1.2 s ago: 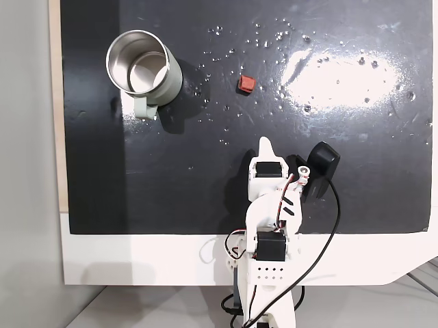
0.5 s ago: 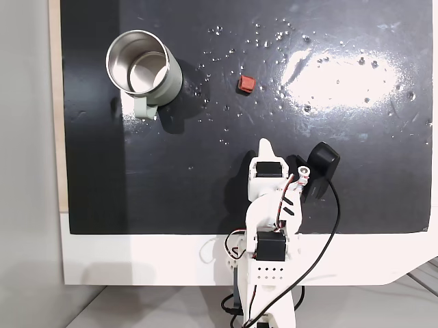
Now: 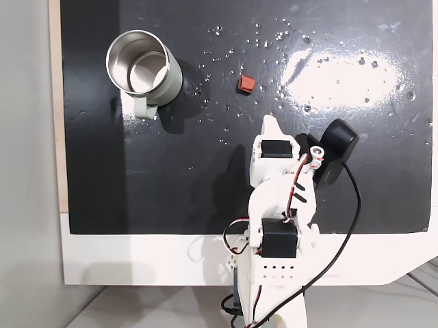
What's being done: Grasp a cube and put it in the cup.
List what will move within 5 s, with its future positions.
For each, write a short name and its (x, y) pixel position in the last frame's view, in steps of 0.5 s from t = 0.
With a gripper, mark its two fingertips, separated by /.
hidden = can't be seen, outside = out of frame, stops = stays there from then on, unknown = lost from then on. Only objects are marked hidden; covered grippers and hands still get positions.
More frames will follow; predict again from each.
gripper: (270, 117)/(270, 117) (263, 87)/(263, 87) (236, 79)/(236, 79) (241, 83)/(241, 83) (242, 85)/(248, 67) (245, 89)/(254, 64) (252, 92)/(261, 68) (245, 93)/(253, 70) (244, 97)/(250, 77) (244, 98)/(245, 92) (232, 80)/(234, 73)

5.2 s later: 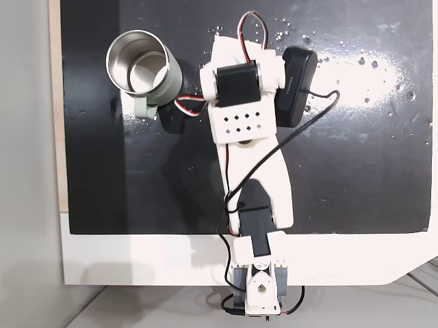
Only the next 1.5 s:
gripper: (228, 72)/(230, 65) (217, 72)/(219, 64) (148, 74)/(146, 67) (138, 60)/(136, 53)

